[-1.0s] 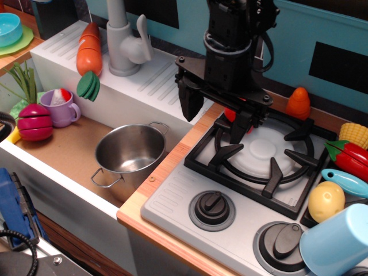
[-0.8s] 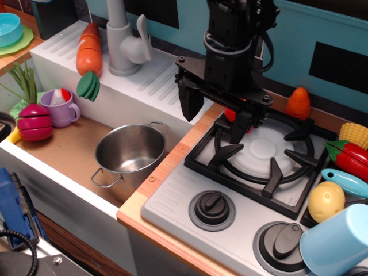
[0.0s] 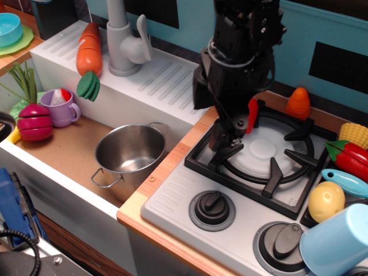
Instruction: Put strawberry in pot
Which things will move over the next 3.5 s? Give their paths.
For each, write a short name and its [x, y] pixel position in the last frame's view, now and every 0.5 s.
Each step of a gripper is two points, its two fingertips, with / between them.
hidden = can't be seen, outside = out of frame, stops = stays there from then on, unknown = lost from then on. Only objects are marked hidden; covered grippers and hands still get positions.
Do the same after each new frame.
red toy strawberry: [240, 115] [240, 115] [240, 115] [239, 112] [234, 105] [203, 105] [151, 111] [136, 154]
black robot gripper: [198, 109]/[214, 151] [223, 95]/[230, 134] [237, 87]/[240, 123] [237, 97]/[236, 126] [239, 100]/[241, 124] [208, 101]/[212, 125] [155, 108]/[157, 131] [139, 104]/[139, 136]

